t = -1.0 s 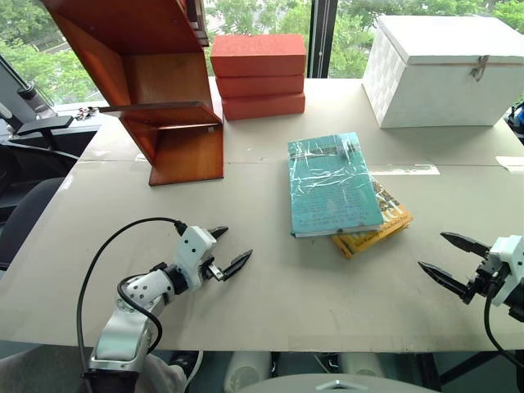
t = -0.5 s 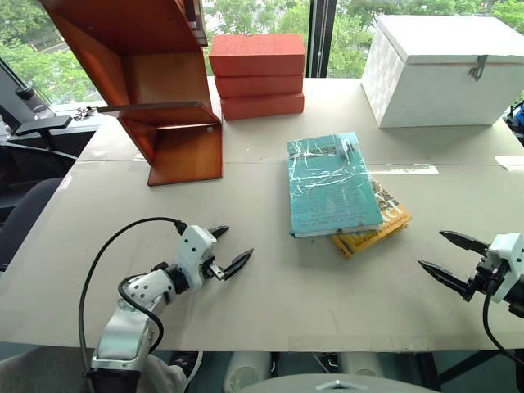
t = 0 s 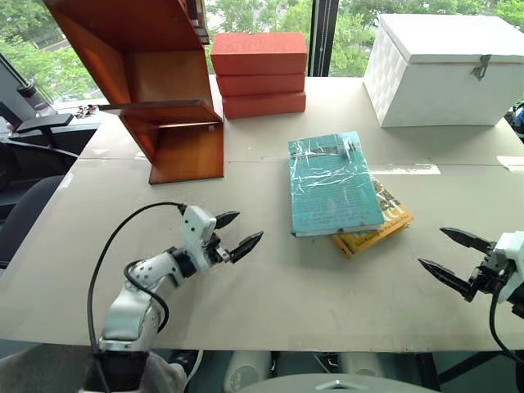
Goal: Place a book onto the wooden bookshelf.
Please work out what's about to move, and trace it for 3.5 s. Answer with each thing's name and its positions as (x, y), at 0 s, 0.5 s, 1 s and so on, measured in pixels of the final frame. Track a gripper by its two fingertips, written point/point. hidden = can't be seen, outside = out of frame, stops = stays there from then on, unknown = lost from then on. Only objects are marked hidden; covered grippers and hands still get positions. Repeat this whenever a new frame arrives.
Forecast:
teal plastic-wrapped book: (332, 185) (332, 185) (334, 184) (342, 100) (280, 34) (225, 43) (181, 73) (163, 88)
left gripper: (240, 212)/(264, 232) (301, 210)/(309, 201) (317, 214)/(323, 205) (298, 145)/(306, 147) (220, 62)/(226, 54) (170, 59)/(173, 46) (136, 79)/(136, 66) (121, 88)/(119, 76)
right gripper: (440, 228)/(418, 259) (436, 207)/(412, 246) (450, 200)/(425, 239) (466, 168)/(445, 204) (452, 123)/(447, 155) (440, 115)/(438, 142) (436, 115)/(432, 141) (435, 116)/(429, 140)

